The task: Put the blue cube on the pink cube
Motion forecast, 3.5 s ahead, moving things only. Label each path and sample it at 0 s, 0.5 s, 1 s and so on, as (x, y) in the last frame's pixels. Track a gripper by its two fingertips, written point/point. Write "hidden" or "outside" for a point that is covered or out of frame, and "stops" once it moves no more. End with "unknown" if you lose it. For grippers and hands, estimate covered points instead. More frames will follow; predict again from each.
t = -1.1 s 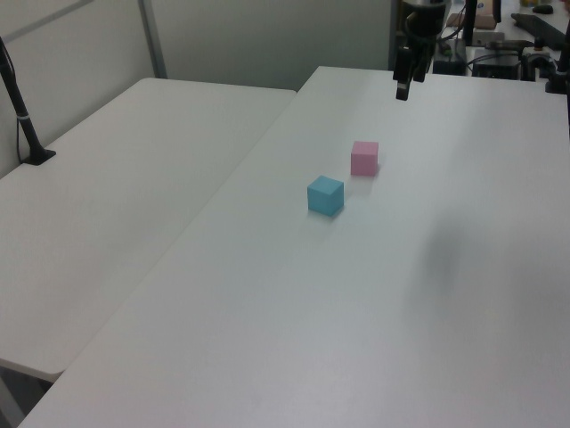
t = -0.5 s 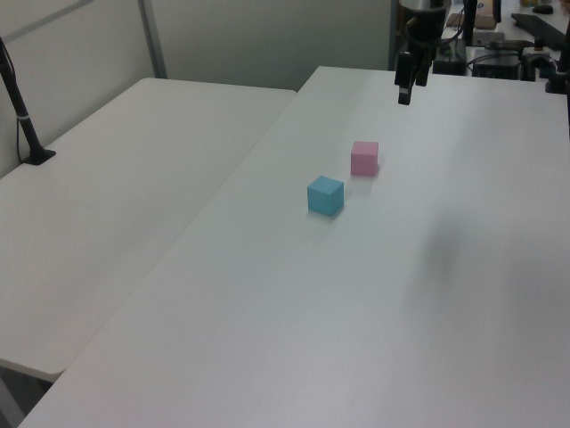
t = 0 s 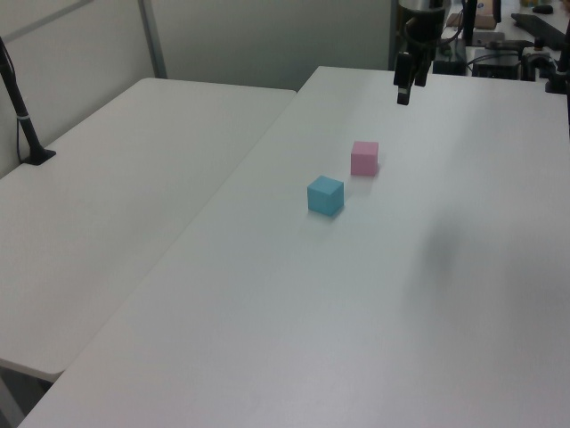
blue cube: (326, 196) (326, 196) (326, 196) (326, 196) (324, 188) (341, 141) (363, 136) (365, 136)
gripper: (419, 87)/(403, 104) (386, 107)/(369, 124) (352, 163)/(331, 180) (342, 180)/(320, 198) (328, 183)/(314, 193) (348, 131)/(337, 142) (367, 129)/(359, 141) (370, 115)/(355, 133)

